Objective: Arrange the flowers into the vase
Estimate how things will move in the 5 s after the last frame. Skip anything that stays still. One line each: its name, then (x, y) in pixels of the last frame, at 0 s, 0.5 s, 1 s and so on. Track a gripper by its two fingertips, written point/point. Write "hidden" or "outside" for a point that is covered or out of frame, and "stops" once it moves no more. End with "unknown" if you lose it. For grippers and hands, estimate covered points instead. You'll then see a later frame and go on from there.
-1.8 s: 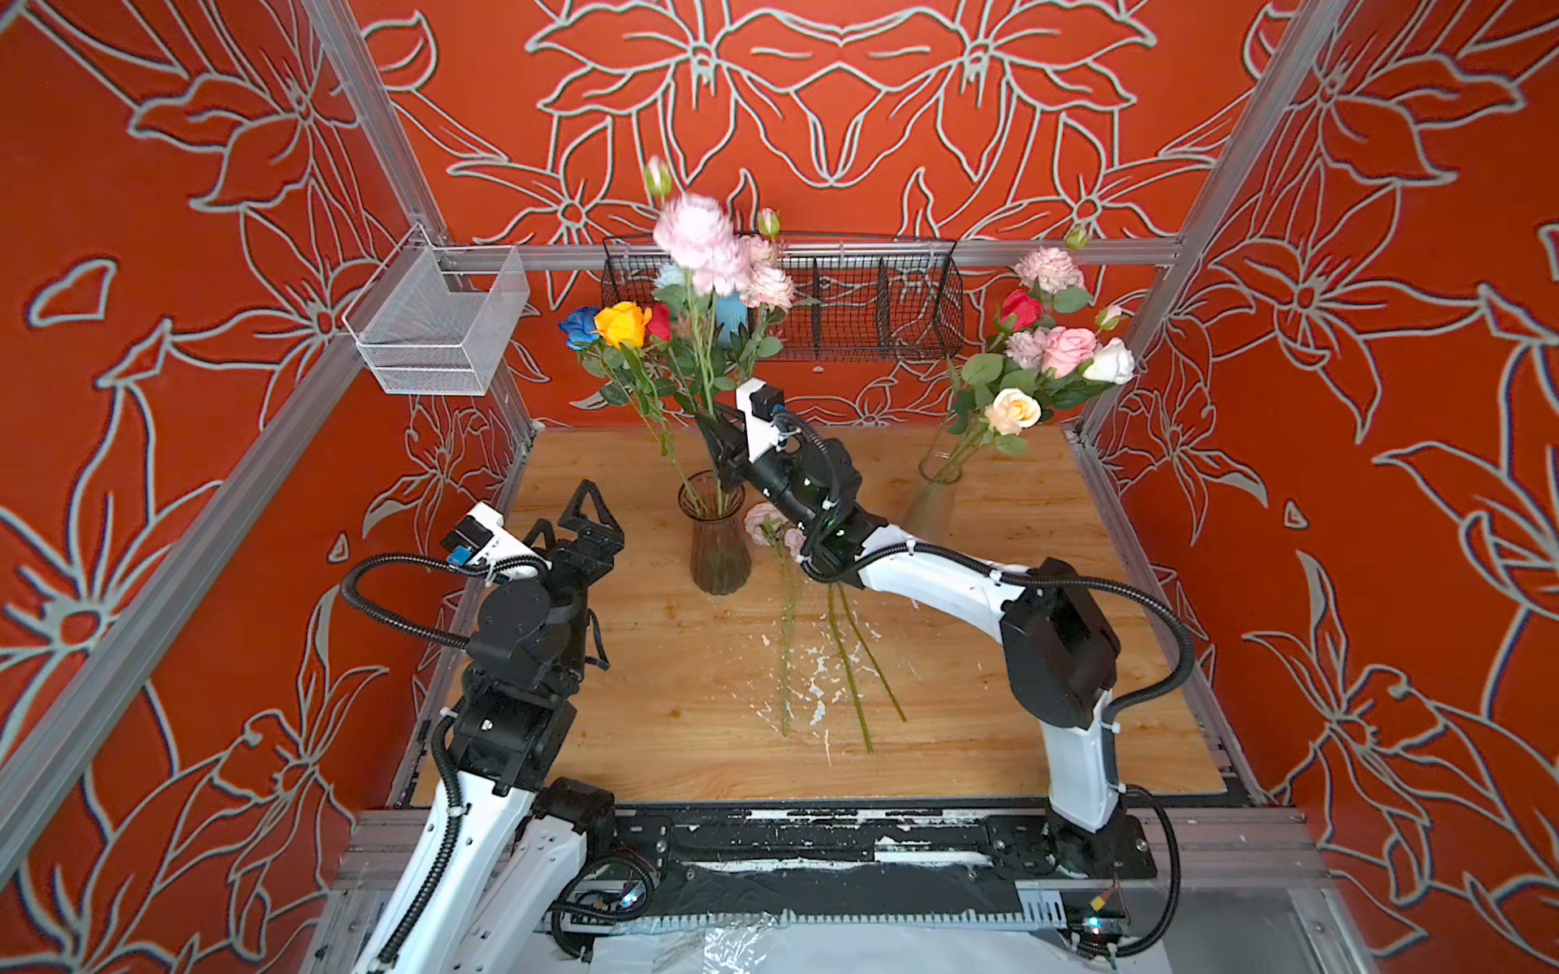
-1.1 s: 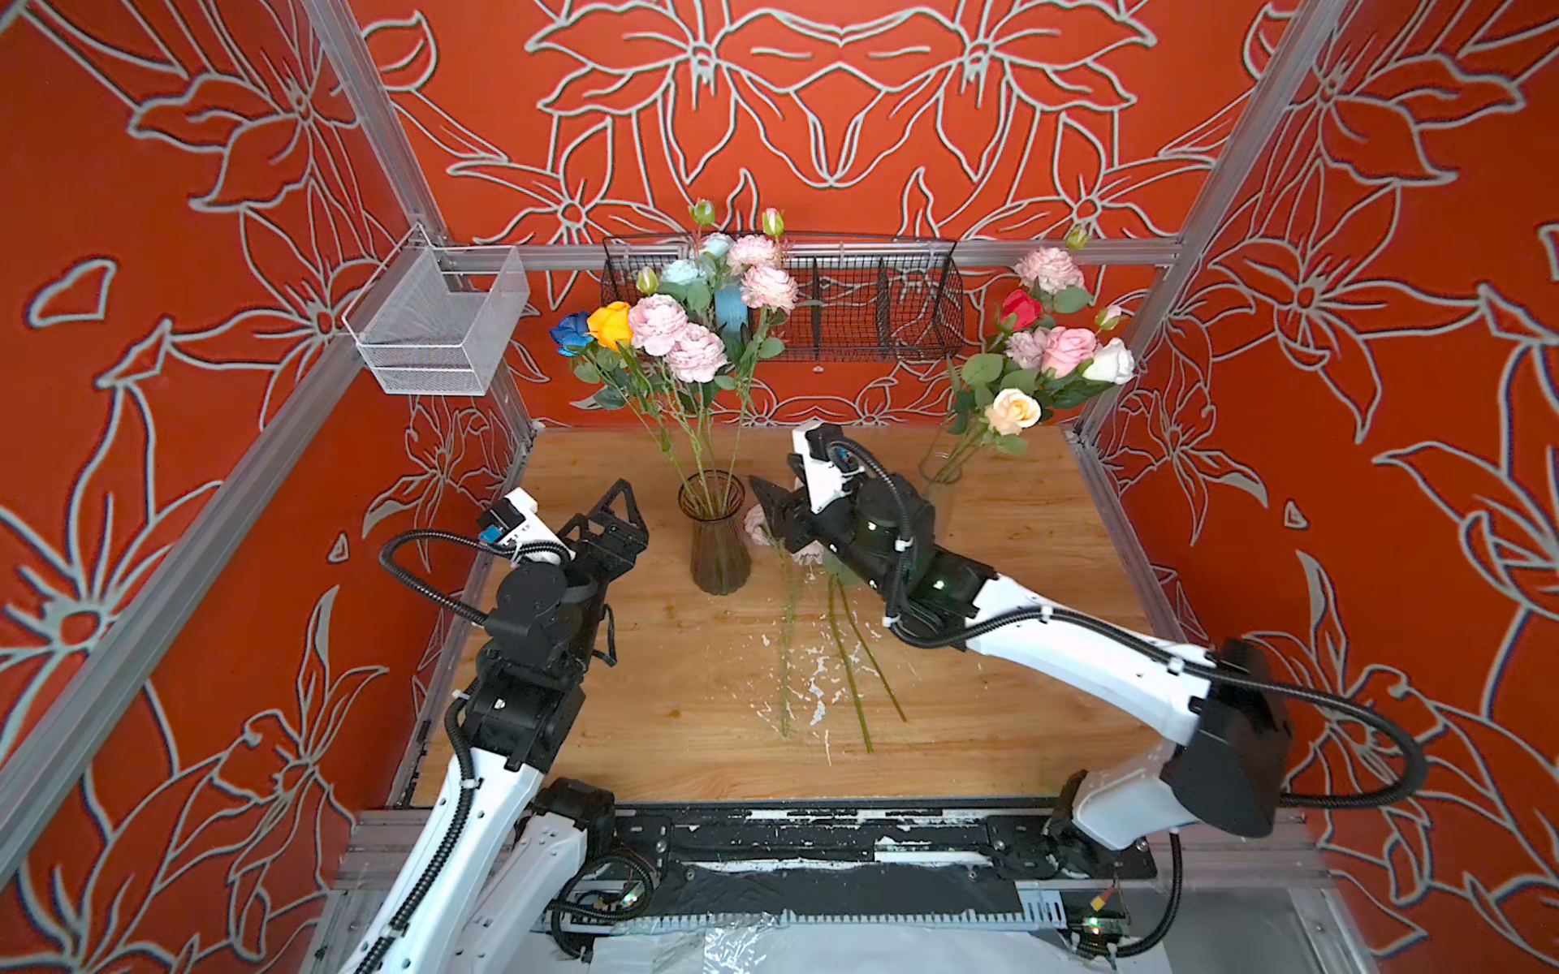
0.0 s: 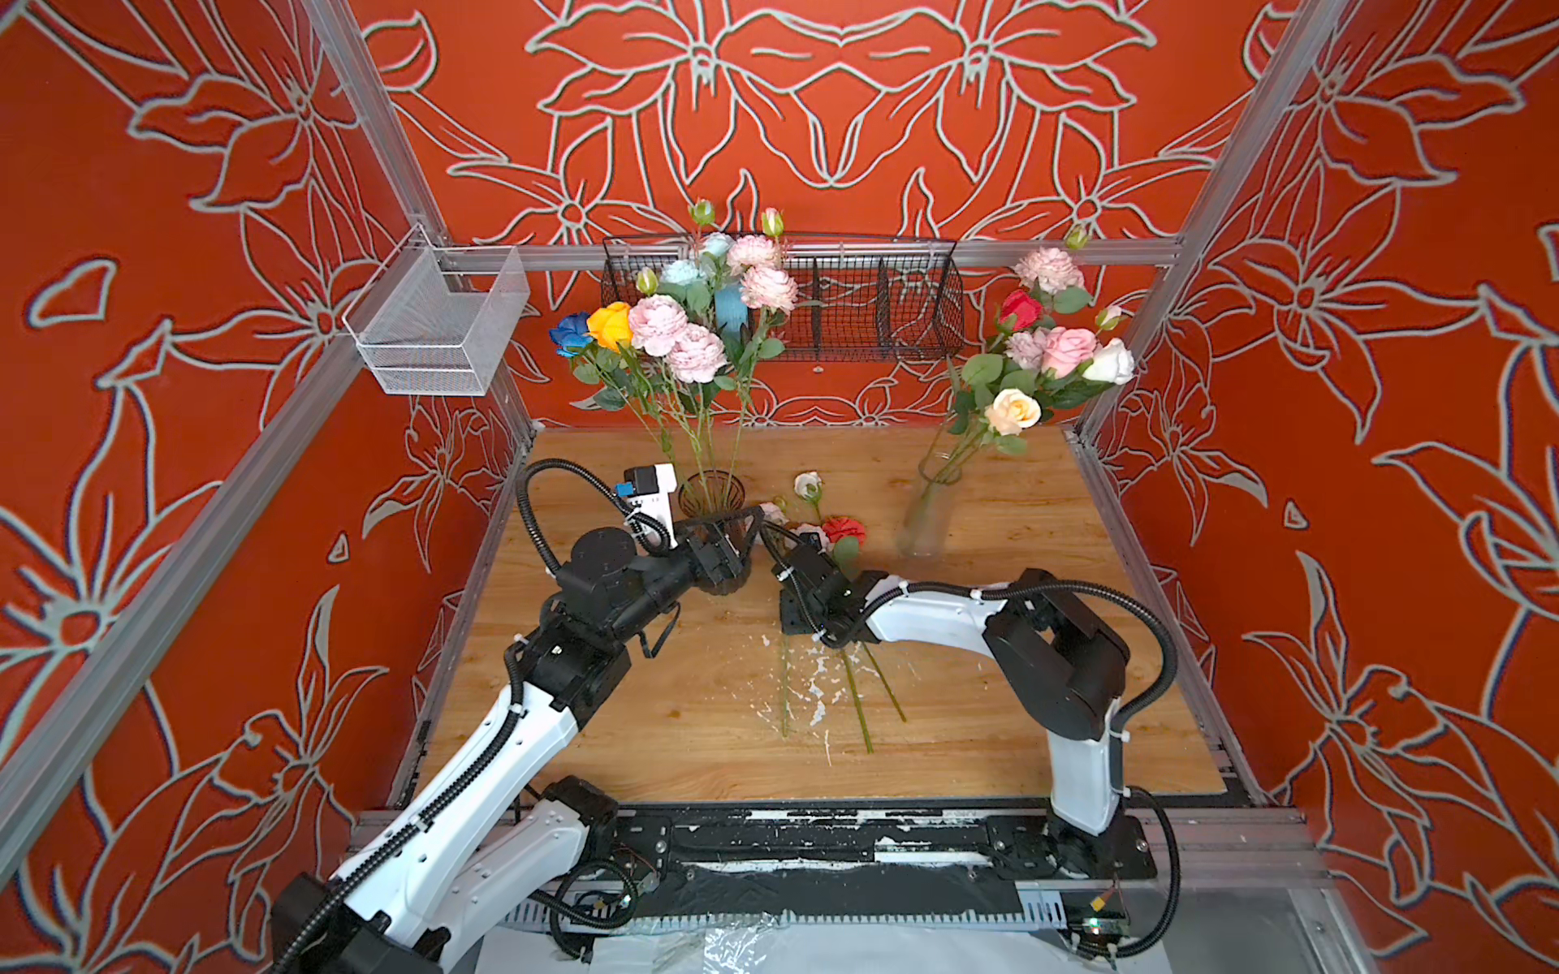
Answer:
pink peony stem: (784, 584) (796, 582) (814, 526) (827, 459) (789, 345) (745, 344) (717, 423) (706, 446) stops
left gripper: (719, 519)/(758, 506) (719, 519)/(758, 506) (694, 511)/(741, 502) (611, 507)/(658, 485) (541, 528)/(581, 486) (545, 528)/(585, 484) (552, 526)/(593, 482) (590, 519)/(629, 483) (635, 511)/(676, 485) stops
right gripper: (760, 528)/(787, 519) (787, 521)/(796, 519) (814, 560)/(826, 553) (821, 518)/(831, 513) (771, 423)/(781, 419) (730, 412)/(742, 405) (712, 460)/(729, 451) (763, 490)/(801, 468) (820, 540)/(853, 522) (801, 538)/(831, 531) (801, 536)/(811, 533)

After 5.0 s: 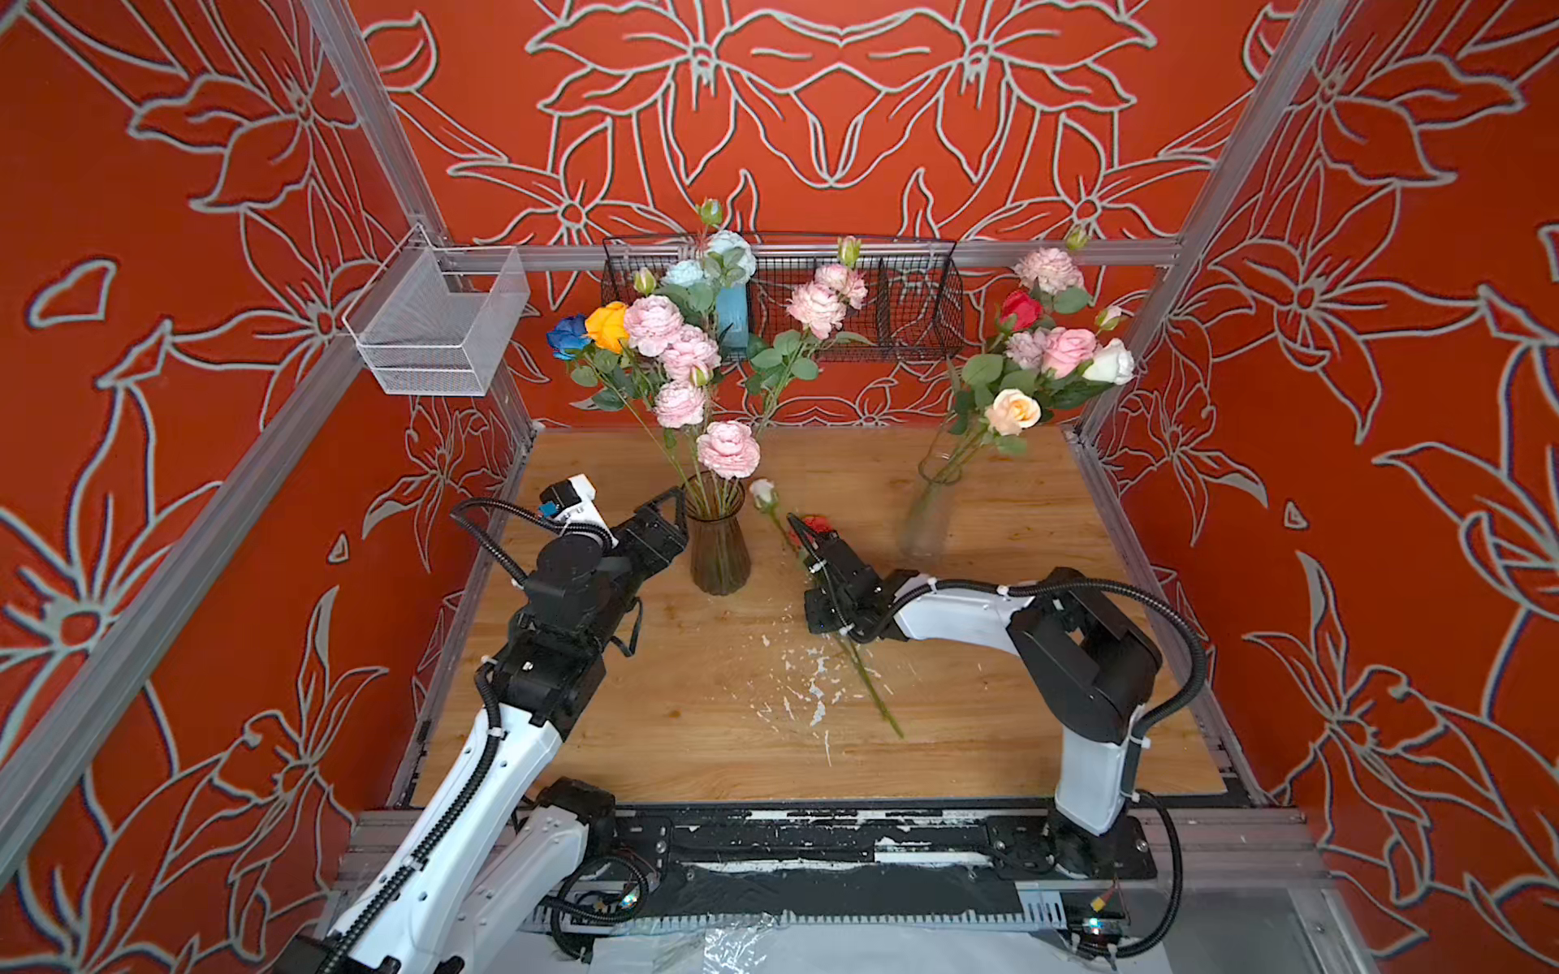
red rose: (835, 597) (818, 536) (826, 472) (784, 329) (697, 341) (687, 426) (638, 485) (638, 468) stops
left gripper: (638, 511)/(680, 487) (633, 511)/(675, 485) (580, 514)/(626, 480) (531, 531)/(570, 487) (531, 531)/(570, 487) (538, 528)/(580, 487) (546, 526)/(589, 485) (538, 528)/(582, 487) (562, 523)/(603, 485) (582, 521)/(624, 485) (582, 521)/(624, 485)
right gripper: (801, 536)/(811, 533) (809, 562)/(818, 555) (811, 531)/(821, 526) (736, 394)/(745, 390) (670, 404)/(680, 397) (665, 450)/(692, 438) (672, 470)/(711, 441) (787, 502)/(823, 477) (815, 521)/(844, 507) (758, 489)/(784, 480) (753, 485)/(765, 477)

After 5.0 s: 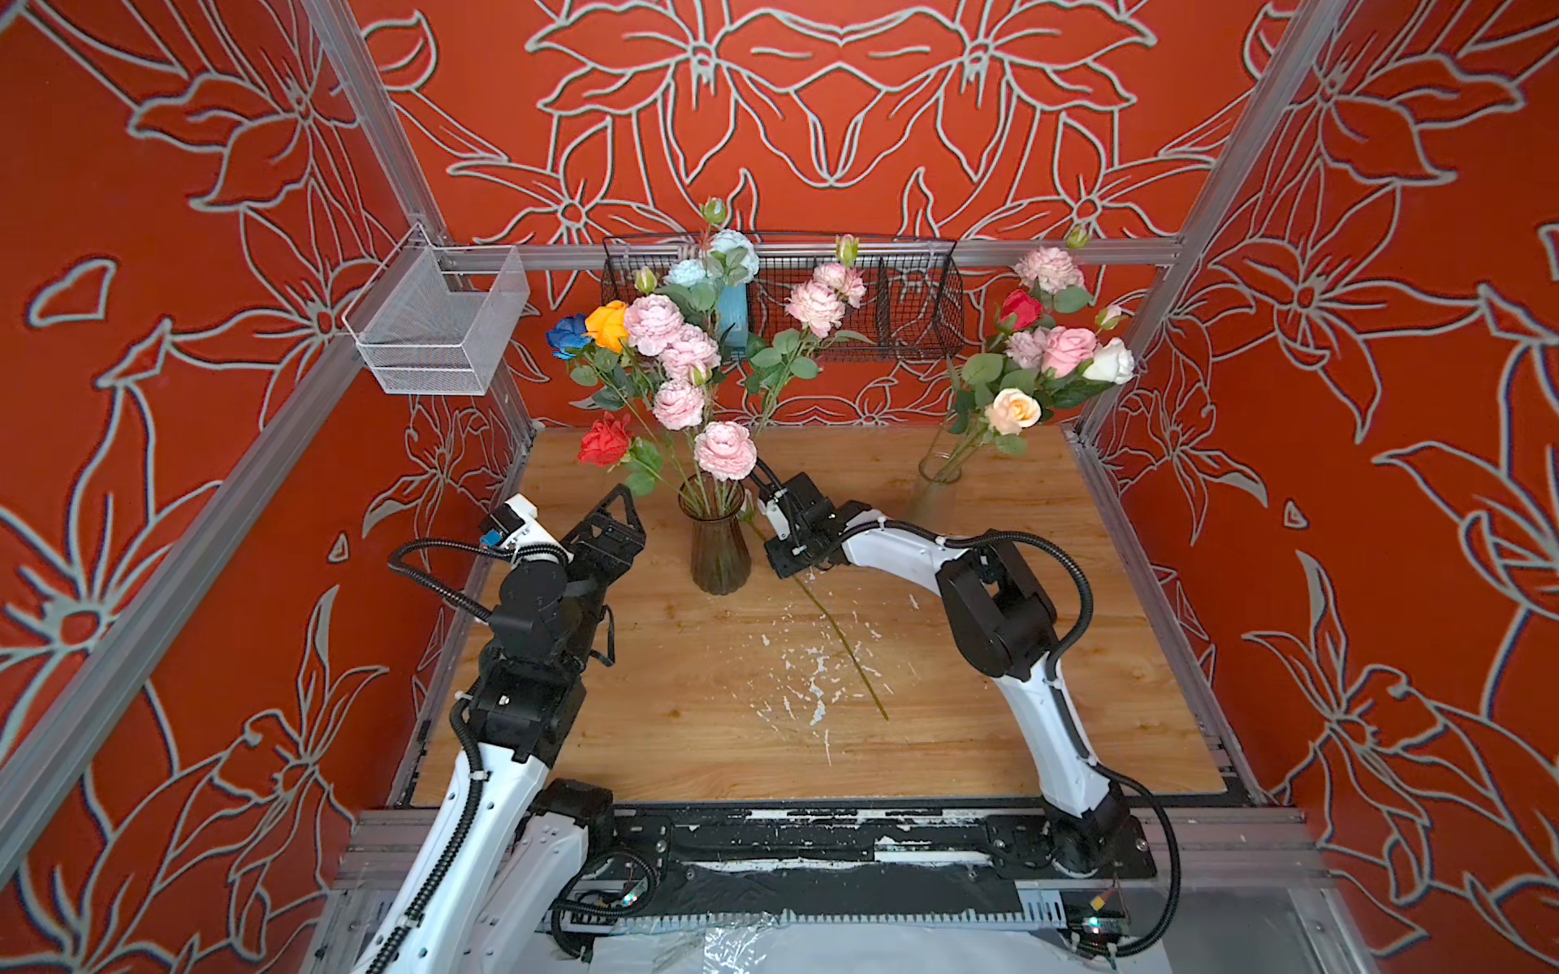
white rose: (799, 584) (816, 592) (834, 553) (828, 399) (682, 329) (649, 335) (635, 421) (628, 425) stops
left gripper: (582, 521)/(624, 485) (577, 521)/(619, 485) (616, 507)/(663, 481) (565, 514)/(614, 480) (531, 521)/(574, 480) (524, 523)/(566, 480) (531, 521)/(575, 480) (529, 514)/(581, 479) (527, 508)/(586, 477) (535, 559)/(600, 527) (542, 605)/(611, 573)
right gripper: (753, 485)/(765, 477) (784, 497)/(794, 492) (821, 531)/(831, 526) (803, 439)/(813, 432) (683, 362)/(692, 357) (658, 359)/(669, 354) (673, 448)/(706, 430) (764, 487)/(809, 459) (854, 526)/(912, 488) (934, 569)/(1003, 544) (1003, 601)/(1080, 591)

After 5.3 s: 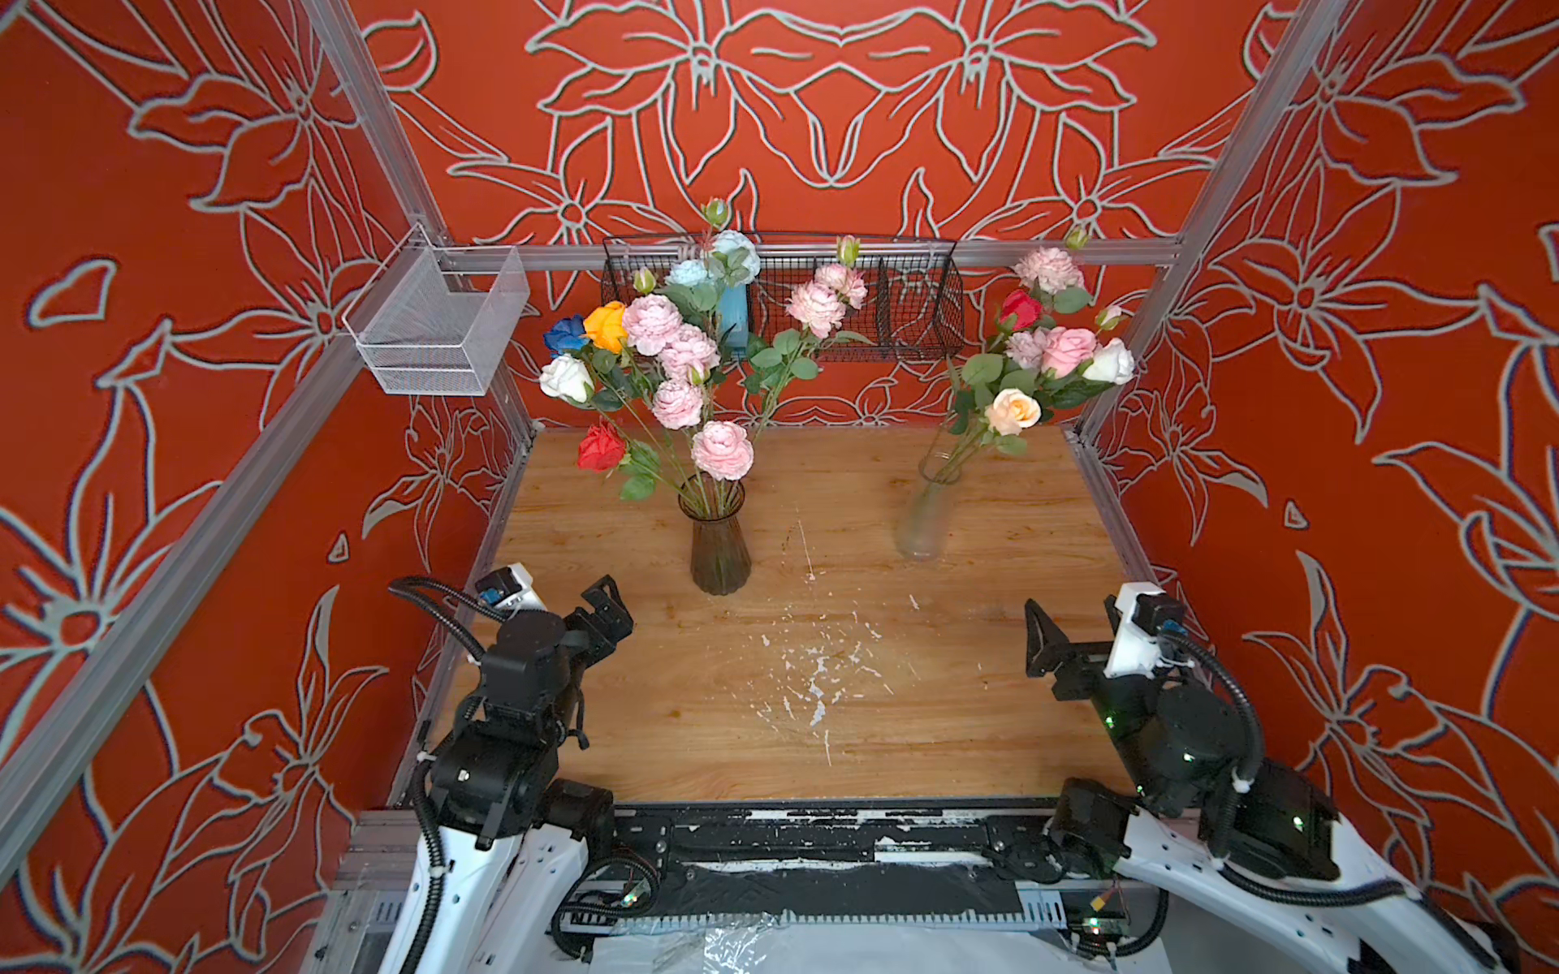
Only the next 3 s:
left gripper: (538, 601)/(609, 575) (560, 584)/(635, 570) (577, 584)/(650, 580) (588, 584)/(656, 580) (596, 573)/(658, 568) stops
right gripper: (1030, 599)/(1111, 597) (1039, 601)/(1130, 594) (1009, 587)/(1089, 575) (1003, 583)/(1072, 576) (992, 565)/(1054, 566) stops

